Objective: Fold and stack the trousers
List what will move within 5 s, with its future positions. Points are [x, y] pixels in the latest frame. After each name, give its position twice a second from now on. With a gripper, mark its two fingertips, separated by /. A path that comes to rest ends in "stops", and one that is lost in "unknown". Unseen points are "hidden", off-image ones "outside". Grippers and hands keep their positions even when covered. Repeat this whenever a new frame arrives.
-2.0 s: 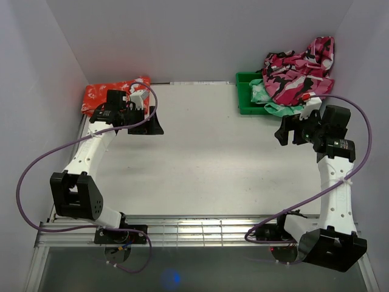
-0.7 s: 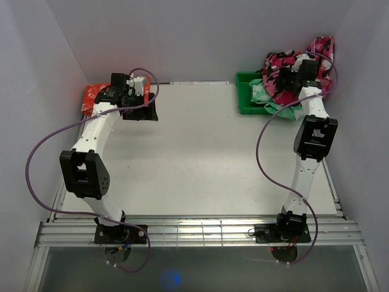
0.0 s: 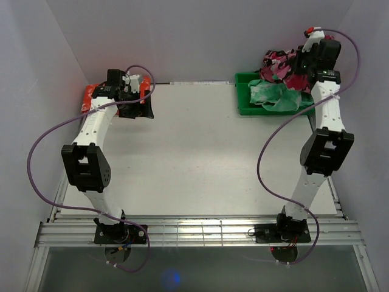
pink camouflage trousers: [295, 68] [280, 70] [278, 76] [277, 85] [274, 91] [274, 91] [263, 95] [228, 106] [193, 118] [162, 163] [161, 165]
green tie-dye trousers: [279, 96] [285, 95] [283, 92] [279, 106] [278, 115] [278, 115] [277, 115] [273, 116] [270, 116] [263, 123] [263, 123]
robot's left gripper: [136, 117]/[153, 117] [126, 111]/[142, 109] [128, 110]/[143, 107] [125, 111]/[141, 108] [125, 113]/[141, 111] [126, 115]/[141, 113] [123, 117]/[140, 115] [125, 116]/[141, 114] [128, 110]/[143, 108] [121, 97]/[135, 95] [131, 112]/[144, 111]
robot's right gripper: [291, 64]/[292, 64] [303, 39]/[304, 39] [305, 27]/[305, 27] [279, 56]/[280, 56] [276, 62]/[291, 60] [310, 56]/[331, 55] [299, 79]/[315, 80] [306, 63]/[306, 63] [260, 9]/[260, 9] [164, 92]/[165, 91] [225, 96]/[234, 86]

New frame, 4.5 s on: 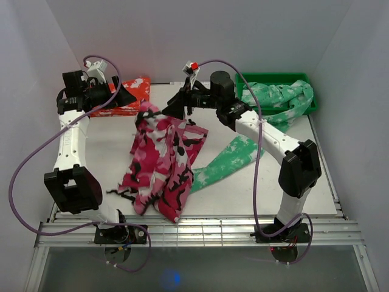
pink camouflage trousers: [162, 162] [161, 165] [160, 168] [160, 169] [160, 169] [160, 169] [160, 169] [161, 169] [183, 163] [205, 156] [216, 152]
green tie-dye trousers: [263, 123] [263, 123] [263, 123] [271, 108] [282, 91] [281, 95] stops
robot's left gripper: [122, 101]/[136, 98] [142, 120]/[155, 121] [143, 130]/[156, 132] [142, 129]/[155, 130] [152, 128]/[164, 132] [160, 117]/[173, 123] [129, 119]/[144, 119] [123, 129]/[139, 130] [123, 130]/[140, 132] [161, 138]/[172, 147] [205, 164]/[213, 178]
robot's right gripper: [162, 110]/[168, 102] [245, 120]/[252, 106] [250, 175]/[248, 161] [273, 89]/[273, 89] [299, 74]/[315, 63] [267, 84]/[284, 71] [191, 121]/[201, 115] [173, 126]/[182, 125] [183, 131]/[183, 131] [243, 122]/[243, 122] [244, 142]/[244, 142]

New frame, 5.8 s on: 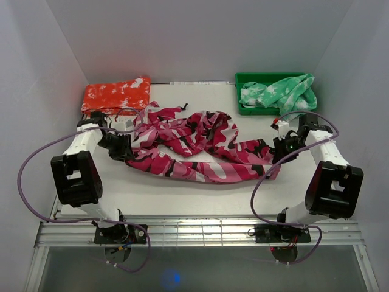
pink camouflage trousers: [198, 149] [197, 161] [198, 162] [198, 161] [199, 158] [200, 172] [201, 176] [201, 176] [192, 174] [185, 176] [187, 180]
robot's left gripper: [130, 162]/[134, 162] [115, 142]/[130, 146] [142, 126]/[154, 130] [158, 138]/[158, 138] [156, 123]/[156, 123] [170, 183]/[171, 184] [159, 114]/[169, 120] [165, 125]/[176, 129] [166, 134]/[166, 134] [108, 137]/[108, 137] [112, 145]/[112, 145]
robot's right gripper: [274, 163]/[275, 163] [259, 143]/[272, 132] [236, 141]/[247, 130] [235, 112]/[235, 112] [249, 108]/[251, 103] [267, 130]/[274, 111] [230, 115]/[235, 102] [226, 139]/[230, 130] [232, 120]/[232, 120] [259, 160]/[259, 152] [269, 135]/[276, 117]

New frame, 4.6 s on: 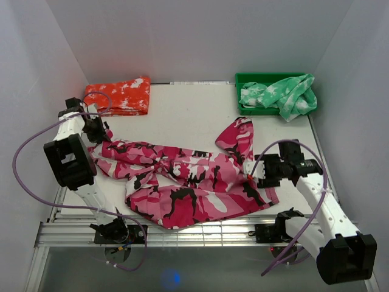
pink camouflage trousers: [187, 179] [187, 180] [187, 180] [186, 178] [186, 175] [185, 173] [185, 173] [185, 173] [190, 170] [199, 163] [201, 161]
robot's left gripper: [110, 141]/[110, 141] [112, 144]/[112, 144] [112, 146]/[112, 146] [112, 147]/[112, 147] [108, 143]/[108, 143] [106, 145]/[106, 145] [106, 146]/[106, 146] [106, 148]/[106, 148] [106, 149]/[106, 149] [106, 150]/[106, 150] [104, 152]/[104, 152]
robot's right gripper: [263, 179]/[261, 162] [266, 127]/[274, 110] [224, 139]/[231, 125] [245, 139]/[245, 139] [289, 116]/[295, 112] [275, 156]/[284, 148] [274, 176]/[274, 176] [311, 166]/[317, 163] [265, 180]/[278, 171] [262, 178]/[262, 178] [309, 176]/[325, 171]

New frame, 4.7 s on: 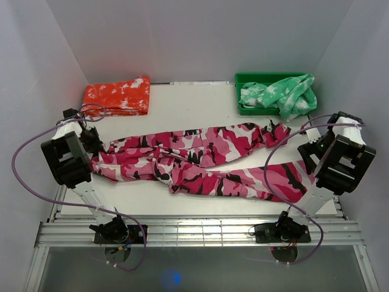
pink camouflage trousers: [202, 161] [201, 161] [201, 161] [201, 160] [203, 160] [202, 158] [199, 157] [198, 156] [194, 152] [190, 151] [194, 151]
robot's left gripper: [104, 152]/[104, 152] [111, 128]/[124, 131] [178, 168]/[179, 183] [187, 185]/[187, 190] [193, 167]/[193, 167] [189, 148]/[189, 148] [186, 147]/[186, 147] [180, 145]/[184, 145] [152, 136]/[161, 146] [132, 187]/[132, 187] [111, 176]/[111, 176]
robot's right gripper: [309, 174]/[324, 167] [296, 201]/[308, 188] [298, 196]/[301, 192] [303, 184]/[303, 184] [307, 183]/[317, 170] [307, 175]/[317, 163] [283, 187]/[289, 171] [273, 197]/[274, 192] [268, 154]/[268, 154] [289, 118]/[289, 118] [303, 149]/[303, 149]

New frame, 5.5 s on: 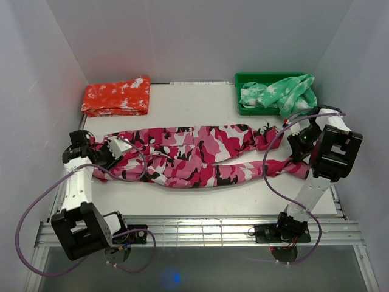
pink camouflage trousers: [191, 156] [191, 155] [190, 154] [197, 155] [201, 155] [201, 155] [201, 155] [202, 153] [200, 154] [191, 158] [189, 160]
robot's left gripper: [113, 158]/[117, 165] [151, 165]/[152, 174] [170, 182]/[169, 187] [165, 183]/[165, 183] [182, 144]/[182, 144] [164, 130]/[175, 135] [133, 159]/[146, 163] [127, 177]/[141, 183] [123, 180]/[123, 180] [110, 169]/[110, 169] [94, 164]/[102, 175]
robot's right gripper: [294, 163]/[295, 163] [285, 155]/[285, 155] [292, 154]/[292, 154] [306, 172]/[306, 172] [300, 162]/[302, 158] [293, 154]/[301, 140] [274, 176]/[277, 166] [275, 190]/[277, 183] [292, 136]/[292, 136] [311, 143]/[311, 143] [312, 169]/[315, 165]

